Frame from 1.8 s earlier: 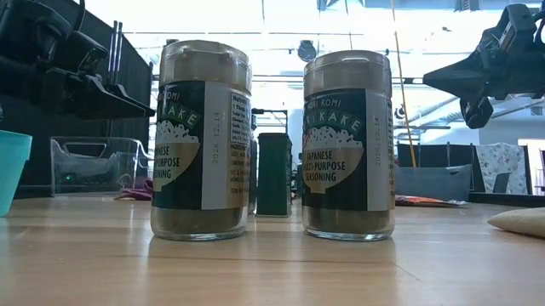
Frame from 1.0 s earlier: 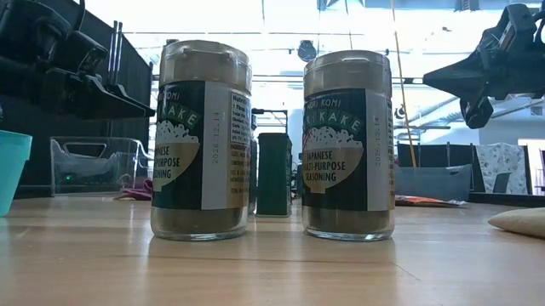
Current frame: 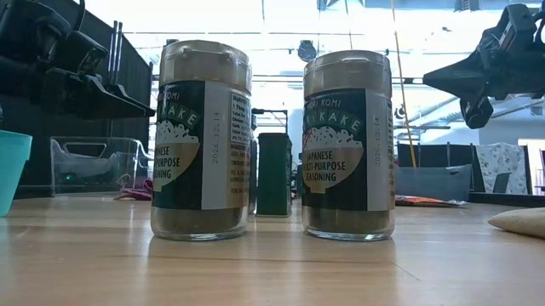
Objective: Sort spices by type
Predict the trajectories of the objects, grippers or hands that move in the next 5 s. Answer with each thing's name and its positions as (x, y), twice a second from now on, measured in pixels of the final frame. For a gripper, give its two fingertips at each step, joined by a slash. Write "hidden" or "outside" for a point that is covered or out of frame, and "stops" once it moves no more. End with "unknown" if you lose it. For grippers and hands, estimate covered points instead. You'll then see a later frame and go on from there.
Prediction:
robot's left gripper: (155, 112)/(144, 113) (155, 112)/(144, 113) (155, 112)/(144, 113) (159, 86)/(147, 71) (158, 51)/(146, 24) (155, 48)/(150, 20) (155, 51)/(151, 21) (157, 54)/(152, 23) (170, 55)/(166, 23) (188, 45)/(187, 14) (193, 59)/(196, 30)
robot's right gripper: (424, 80)/(424, 80) (424, 80)/(424, 80) (424, 81)/(424, 81) (424, 80)/(424, 80) (429, 48)/(429, 48) (423, 40)/(423, 40) outside (399, 5)/(399, 5) outside outside outside

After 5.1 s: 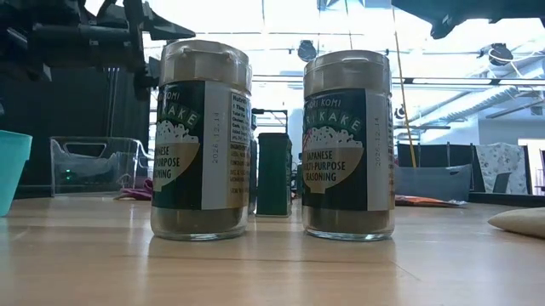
robot's left gripper: (194, 61)/(197, 32) (194, 62)/(197, 33) (195, 62)/(197, 32) (197, 64)/(197, 32) (199, 61)/(201, 27) (184, 77)/(186, 53) (187, 67)/(185, 41) (213, 49)/(209, 17) (232, 62)/(232, 34) (241, 78)/(244, 57) (237, 95)/(239, 69)
robot's right gripper: outside (393, 2)/(393, 2) (393, 3)/(393, 3) (392, 7)/(392, 7) (392, 11)/(392, 11) (392, 11)/(392, 11) (392, 11)/(392, 11) outside/(391, 0) (372, 24)/(372, 24) (385, 37)/(385, 37) (385, 37)/(385, 37)

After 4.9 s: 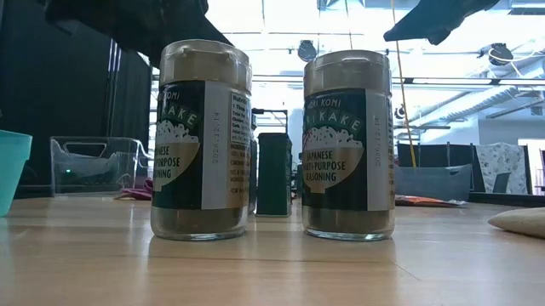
small dark spice jar: (239, 173) (239, 173) (239, 173) (238, 173) (237, 173) hidden hidden (158, 102) (151, 114) (148, 137) (148, 152)
robot's left gripper: (241, 88)/(243, 61) (236, 112)/(239, 92) (240, 116)/(242, 100) (241, 135)/(243, 123) (248, 141)/(253, 131) (249, 134)/(252, 126) (223, 72)/(234, 63) (159, 78)/(176, 75) (146, 99)/(162, 98) (146, 126)/(163, 125) (145, 138)/(161, 139)

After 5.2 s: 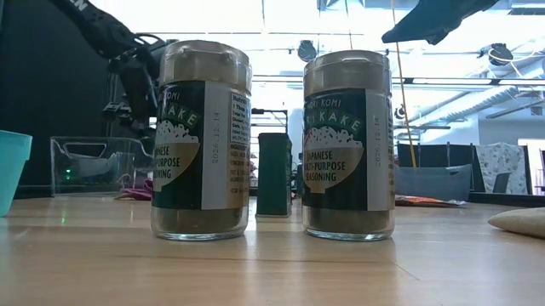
small dark spice jar: (147, 156) (145, 155) (145, 156) (145, 158) (142, 163) (141, 163) (141, 165) (141, 170) (142, 174) stops
robot's left gripper: (147, 138)/(163, 139) (144, 143)/(161, 144) (145, 143)/(163, 144) (147, 141)/(165, 142) (142, 147)/(160, 148) (141, 147)/(160, 148) (139, 148)/(158, 150) (138, 148)/(158, 150) (138, 146)/(159, 148) (152, 130)/(169, 129) (140, 140)/(141, 140)

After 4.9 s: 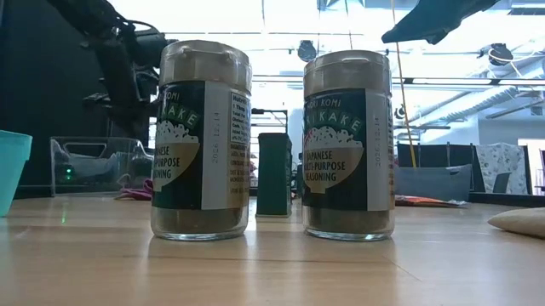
robot's left gripper: (139, 138)/(140, 138) (140, 151)/(140, 151) (138, 150)/(138, 150) (162, 116)/(162, 116) (199, 49)/(199, 49) (189, 41)/(189, 41) (181, 19)/(181, 19) (165, 28)/(165, 28) stops
robot's right gripper: (383, 40)/(383, 40) (383, 40)/(383, 40) (383, 40)/(383, 40) (383, 40)/(383, 40) (383, 40)/(383, 40) (374, 63)/(374, 63) (352, 45)/(352, 45) (330, 87)/(330, 87) (321, 106)/(324, 107) (301, 126)/(327, 132) (300, 138)/(330, 143)

